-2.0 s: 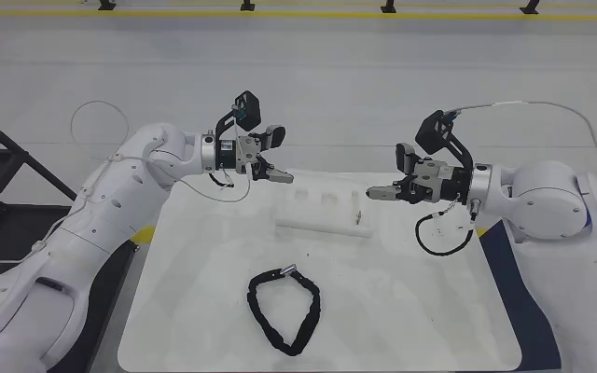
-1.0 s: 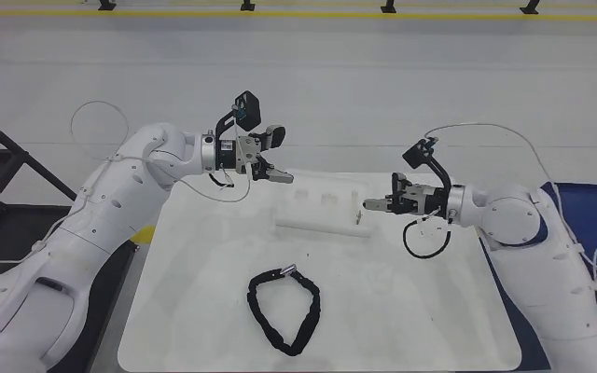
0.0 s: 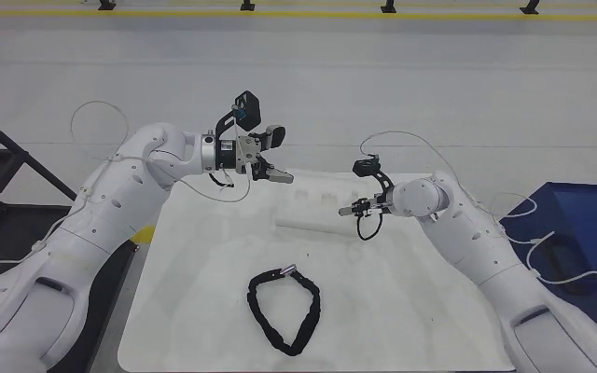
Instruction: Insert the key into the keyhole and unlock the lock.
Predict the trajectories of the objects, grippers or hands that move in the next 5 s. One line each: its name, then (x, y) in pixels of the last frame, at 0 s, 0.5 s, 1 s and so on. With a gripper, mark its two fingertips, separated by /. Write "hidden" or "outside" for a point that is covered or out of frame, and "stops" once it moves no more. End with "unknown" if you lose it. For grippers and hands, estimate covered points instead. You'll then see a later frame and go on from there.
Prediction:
small metal key: (358, 217) (358, 217) (358, 217) (359, 212) (361, 204) (363, 196) (363, 191) (364, 187) (368, 188) (374, 192) (374, 192)
robot's left gripper: (284, 133)/(293, 182) (284, 133)/(293, 182) (284, 133)/(293, 182) (284, 133)/(293, 182) (284, 133)/(293, 182) (284, 133)/(293, 182) (284, 133)/(293, 182) (284, 133)/(293, 182) (284, 133)/(293, 182) (286, 139)/(295, 187) (281, 195)/(289, 240)
robot's right gripper: (337, 213)/(373, 204) (338, 219)/(366, 211) (347, 219)/(361, 215) (355, 218)/(356, 218) (358, 208)/(358, 208) (356, 197)/(357, 197) (364, 191)/(364, 190) (363, 179)/(363, 178) (375, 188)/(376, 187) stops

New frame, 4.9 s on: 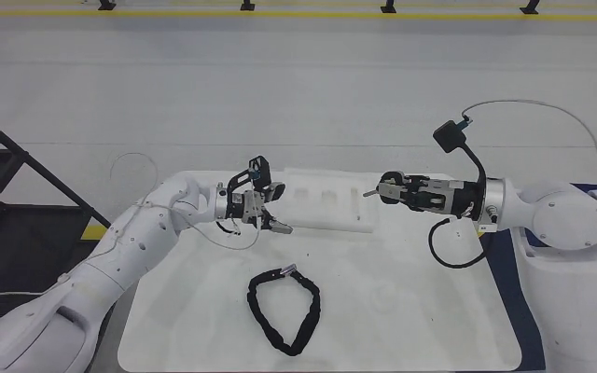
small metal key: (374, 192) (374, 192) (374, 192) (374, 192) (374, 192) (374, 192) (374, 192) (372, 196) (369, 203) (365, 209) (361, 215)
black chain lock: (285, 309) (285, 309) (285, 309) (285, 309) (285, 309) (285, 309) (285, 309) (289, 299) (296, 283) (304, 269) (311, 255)
robot's left gripper: (283, 188)/(292, 233) (289, 225)/(290, 274) (289, 242)/(288, 289) (287, 240)/(289, 288) (283, 247)/(284, 298) (285, 249)/(286, 301) (290, 264)/(291, 284) (297, 265)/(297, 267) (308, 247)/(308, 248) (323, 229)/(323, 231) (328, 230)/(328, 232)
robot's right gripper: (375, 188)/(375, 187) (375, 188)/(375, 187) (375, 188)/(375, 187) (375, 188)/(375, 187) (375, 188)/(375, 187) (375, 188)/(375, 187) (375, 188)/(375, 187) (375, 188)/(375, 187) (369, 199)/(369, 199) (360, 212)/(360, 212) (357, 215)/(358, 214)

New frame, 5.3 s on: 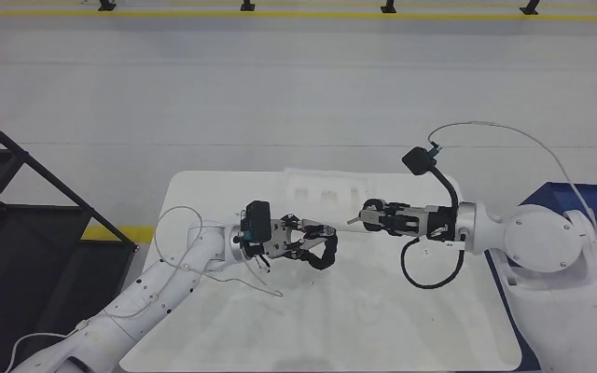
small metal key: (358, 219) (358, 222) (356, 224) (350, 226) (346, 227) (343, 227) (340, 229) (338, 230) (337, 232) (337, 235) (339, 238)
black chain lock: (316, 246) (319, 243) (321, 242) (323, 244) (325, 246) (325, 247) (325, 248) (325, 249) (326, 251) (326, 253) (329, 255)
robot's left gripper: (328, 230)/(328, 232) (326, 222)/(327, 224) (331, 230)/(332, 232) (335, 227)/(336, 229) (336, 228)/(337, 230) (336, 229)/(337, 231) (336, 229)/(336, 231) (336, 230)/(337, 231) (337, 231)/(338, 233) (334, 235)/(334, 237) (337, 241)/(337, 243)
robot's right gripper: (358, 214)/(358, 214) (363, 218)/(364, 217) (354, 220)/(355, 220) (342, 227)/(343, 226) (342, 224)/(342, 224) (340, 224)/(341, 224) (338, 226)/(339, 226) (336, 227)/(336, 227) (335, 227)/(336, 226) (335, 232)/(335, 231) (338, 236)/(339, 236)

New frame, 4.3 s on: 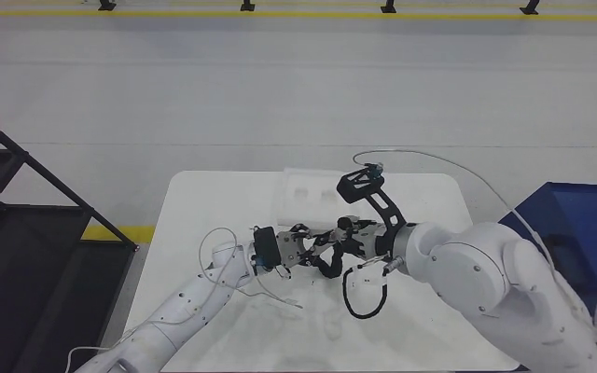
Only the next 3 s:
small metal key: (337, 234) (338, 237) (340, 240) (340, 243) stops
robot's left gripper: (335, 234)/(335, 236) (336, 241)/(336, 243) (337, 240)/(338, 242) (340, 243)/(340, 245) stops
robot's right gripper: (334, 232)/(335, 231) (338, 237)/(339, 236) (341, 242)/(342, 241) (343, 246)/(343, 246) stops

